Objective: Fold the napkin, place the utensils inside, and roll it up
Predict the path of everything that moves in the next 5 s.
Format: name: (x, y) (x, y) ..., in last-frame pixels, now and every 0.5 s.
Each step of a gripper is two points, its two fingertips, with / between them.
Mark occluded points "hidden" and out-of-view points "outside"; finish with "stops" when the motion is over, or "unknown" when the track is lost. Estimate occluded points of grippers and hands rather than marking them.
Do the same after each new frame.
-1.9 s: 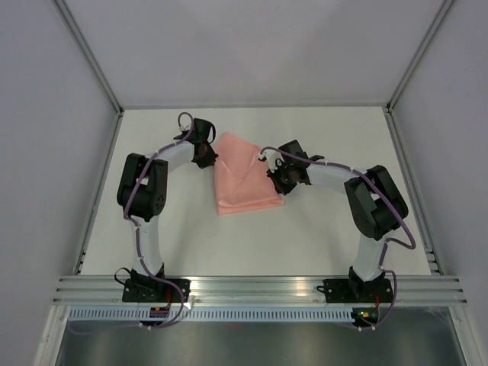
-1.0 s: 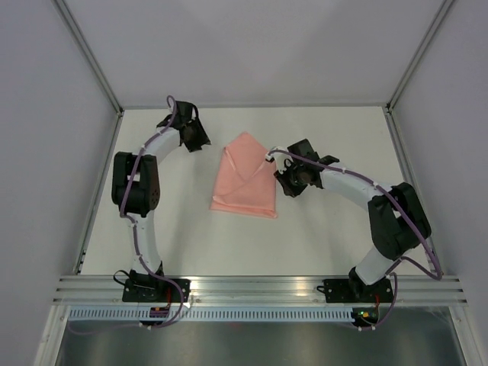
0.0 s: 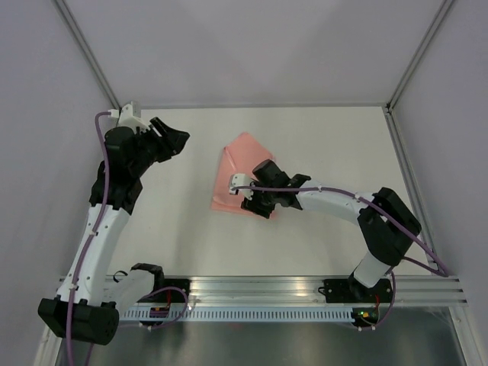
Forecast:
robot's left gripper: (176, 139)/(187, 134) (173, 140)/(185, 135) (175, 141)/(186, 136) (177, 143)/(188, 138) (183, 154)/(194, 150) (198, 167)/(208, 165) (199, 167)/(209, 165) (200, 167)/(210, 165) (200, 167)/(210, 165) (200, 169)/(209, 167) (213, 176)/(219, 177)
robot's right gripper: (255, 212)/(258, 198) (247, 220)/(249, 206) (244, 214)/(246, 200) (242, 211)/(243, 203) (242, 206)/(242, 205) (245, 211)/(246, 202) (248, 213)/(250, 201) (248, 211)/(250, 196) (243, 206)/(245, 192) (246, 204)/(246, 199) (250, 203)/(250, 201)

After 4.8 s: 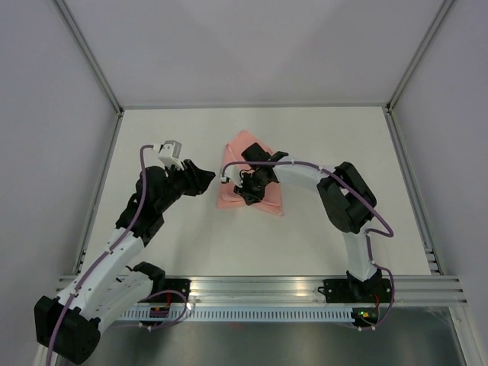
pink napkin: (249, 176) (257, 181) (267, 189) (277, 197) (278, 199) (279, 199) (279, 200) (280, 200) (281, 202) (284, 202) (280, 198)
robot's left gripper: (206, 172)/(214, 173) (222, 188)/(223, 188) (244, 204)/(244, 204) (256, 208)/(258, 212) (262, 208)/(264, 213) (267, 214)/(269, 222) (269, 215)/(271, 227) (267, 214)/(268, 228) (267, 214)/(268, 228) (271, 225)/(271, 226) (274, 226)/(274, 226)
robot's right gripper: (249, 203)/(249, 200) (254, 208)/(254, 205) (265, 217)/(265, 216) (272, 226)/(272, 225) (273, 226)/(273, 226) (273, 227)/(274, 227) (273, 227)/(274, 227) (274, 227)/(274, 226) (274, 227)/(274, 227) (276, 228)/(276, 227) (278, 227)/(279, 223)

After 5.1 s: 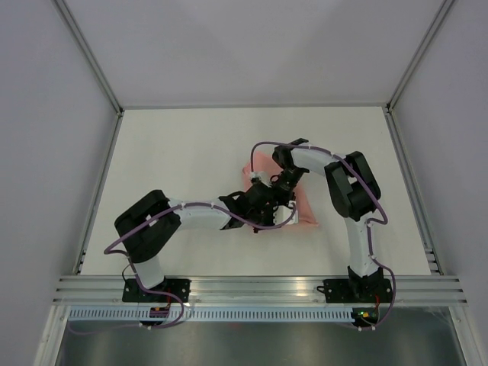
pink napkin: (278, 195) (278, 195) (280, 195) (278, 199) (276, 201) (273, 204) (269, 203) (268, 201) (267, 203) (269, 204) (274, 203)
robot's left gripper: (274, 225)/(274, 225) (276, 225)/(276, 225) (276, 224)/(276, 224) (273, 227)/(273, 227) (272, 232)/(272, 232) (271, 232)/(271, 232) (269, 230)/(269, 230) (269, 226)/(269, 226) (265, 221)/(266, 221) (254, 189)/(255, 191) (239, 186)/(241, 188)
robot's right gripper: (277, 223)/(279, 217) (285, 201)/(288, 193) (299, 206)/(303, 193) (290, 228)/(290, 210) (283, 239)/(280, 221) (279, 234)/(278, 226) (277, 232)/(276, 229) (275, 229)/(274, 226) stops

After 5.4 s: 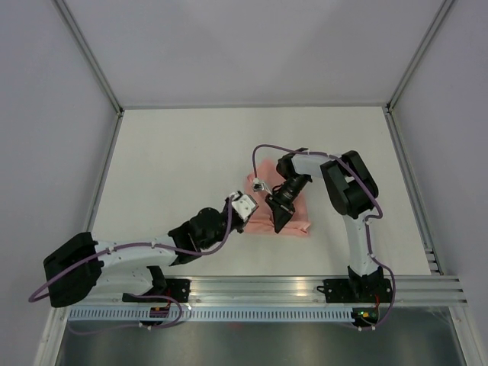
pink napkin: (278, 203) (280, 204) (281, 205) (281, 205) (282, 206) (283, 206) (284, 207) (285, 208) (286, 209) (285, 210) (281, 208)
robot's left gripper: (255, 201)/(258, 204) (269, 222)/(271, 227) (277, 234)/(277, 240) (276, 229)/(277, 237) (280, 235)/(280, 236) stops
robot's right gripper: (276, 231)/(276, 230) (280, 234)/(280, 234) (281, 234)/(281, 234) (281, 234)/(281, 234) (283, 234)/(283, 234) (285, 234)/(285, 234) (284, 222)/(285, 217) (302, 198)/(304, 189) (298, 240)/(298, 224) (290, 245)/(289, 228) (287, 239)/(287, 236)

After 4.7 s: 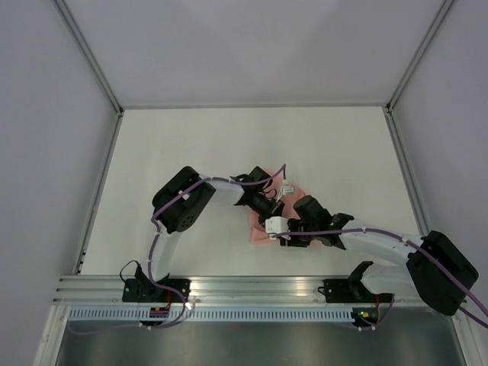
pink napkin: (283, 210) (280, 206) (281, 205) (286, 210) (292, 215) stops
robot's left gripper: (283, 239)/(283, 239) (282, 233)/(282, 234) (266, 210)/(267, 211) (268, 217)/(269, 219) (283, 238)/(284, 244) (288, 235)/(289, 245) (292, 240)/(292, 244) (293, 240)/(293, 243) (292, 239)/(293, 241) stops
robot's right gripper: (288, 241)/(287, 232) (286, 236)/(286, 233) (286, 233)/(286, 232) (291, 243)/(291, 242) (293, 244)/(293, 243) (294, 243)/(294, 243) (296, 243)/(296, 243) (296, 237)/(297, 234) (307, 198)/(309, 192) (312, 230)/(313, 218) (301, 245)/(300, 231)

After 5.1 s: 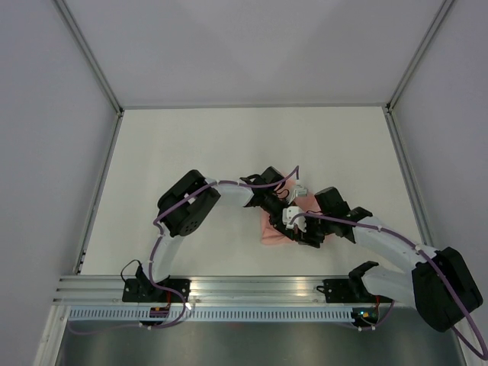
robot's left gripper: (293, 239)/(293, 239) (292, 237)/(292, 237) (279, 216)/(280, 217) (270, 209)/(271, 210) (282, 224)/(284, 230) (287, 227)/(290, 240) (290, 234)/(291, 238) (294, 234)/(295, 236) (293, 232)/(294, 234) (289, 233)/(290, 234) (289, 235)/(289, 236)
robot's right gripper: (298, 243)/(298, 229) (294, 239)/(294, 235) (290, 233)/(290, 229) (290, 233)/(290, 232) (292, 238)/(292, 238) (292, 238)/(292, 238) (293, 238)/(293, 238) (296, 235)/(297, 231) (305, 212)/(308, 203) (305, 230)/(307, 213) (296, 242)/(296, 224)

